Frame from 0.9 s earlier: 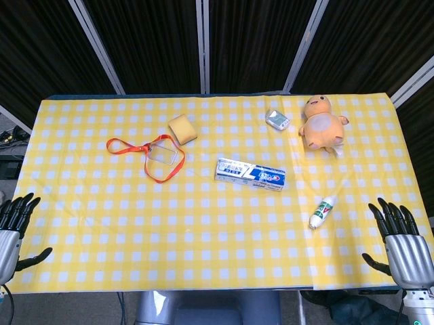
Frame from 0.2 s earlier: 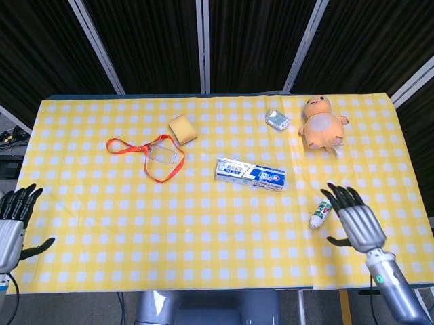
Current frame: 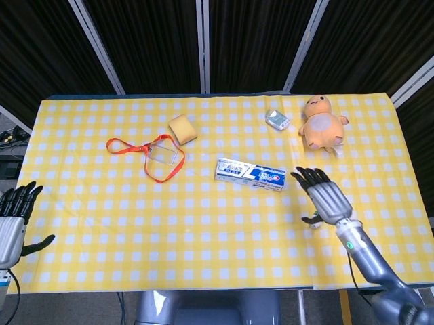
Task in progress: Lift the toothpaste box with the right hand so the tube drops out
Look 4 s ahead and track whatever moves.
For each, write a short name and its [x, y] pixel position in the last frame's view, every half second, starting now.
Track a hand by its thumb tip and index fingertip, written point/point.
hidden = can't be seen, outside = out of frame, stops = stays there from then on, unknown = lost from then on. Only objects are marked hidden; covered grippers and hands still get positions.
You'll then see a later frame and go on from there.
blue and white toothpaste box: [250, 175] [250, 175] [250, 175] [250, 171] [258, 154] [288, 137] [297, 145] [293, 165] [274, 186]
right robot hand: [302, 219]/[291, 173] [257, 192]/[249, 152] [254, 188]/[252, 162] [257, 183]/[253, 158] [272, 168]/[262, 139] [285, 144]/[271, 135] [308, 155]/[277, 144] [299, 175]/[285, 150] [290, 196]/[275, 154]

